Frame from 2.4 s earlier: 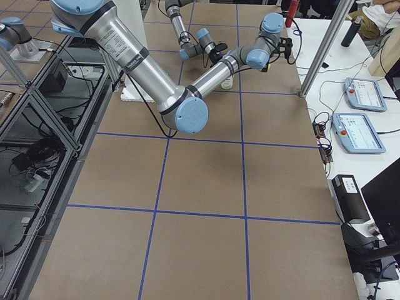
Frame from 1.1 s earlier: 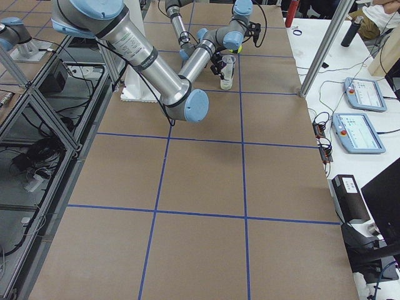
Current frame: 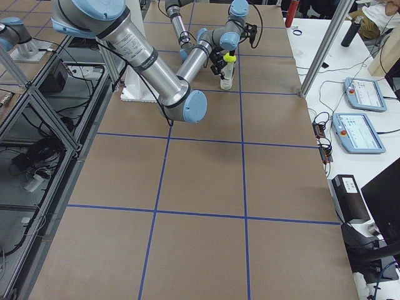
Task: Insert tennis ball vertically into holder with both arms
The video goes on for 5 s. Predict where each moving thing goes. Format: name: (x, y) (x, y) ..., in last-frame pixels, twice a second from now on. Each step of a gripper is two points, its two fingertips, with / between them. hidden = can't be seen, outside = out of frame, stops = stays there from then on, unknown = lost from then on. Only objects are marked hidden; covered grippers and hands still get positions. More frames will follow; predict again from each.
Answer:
yellow tennis ball: (229, 58) (229, 58) (229, 58) (228, 68) (226, 82) (226, 82) (226, 82) (226, 82) (226, 82) hidden hidden
robot's left gripper: (232, 74)/(223, 79) (232, 74)/(223, 79) (232, 74)/(223, 79) (232, 74)/(223, 79) (232, 74)/(222, 79) (232, 73)/(222, 78) (231, 73)/(221, 78) (230, 71)/(220, 76) (225, 69)/(214, 73) (218, 60)/(208, 64) (221, 49)/(210, 52)
robot's right gripper: (234, 41)/(232, 55) (233, 38)/(231, 49) (230, 48)/(230, 48) (228, 55)/(228, 55) (231, 50)/(230, 51) (234, 40)/(232, 53) (238, 38)/(236, 53) (241, 39)/(239, 54) (249, 50)/(247, 66) (259, 75)/(258, 91) (259, 108)/(261, 124)

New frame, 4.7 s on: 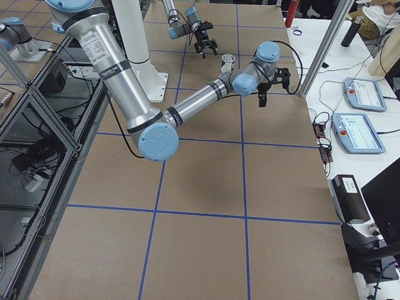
robot's left gripper: (216, 55)/(205, 58) (228, 44)/(219, 47) (235, 33)/(228, 36) (244, 15)/(240, 20) outside/(238, 4) outside outside outside outside stops
robot's right gripper: (260, 90)/(261, 106) (256, 123)/(260, 140) (249, 143)/(253, 160) (246, 151)/(249, 169) (243, 166)/(247, 185) (233, 181)/(235, 201) (231, 186)/(231, 208) (229, 181)/(227, 204) (222, 188)/(219, 212) stops

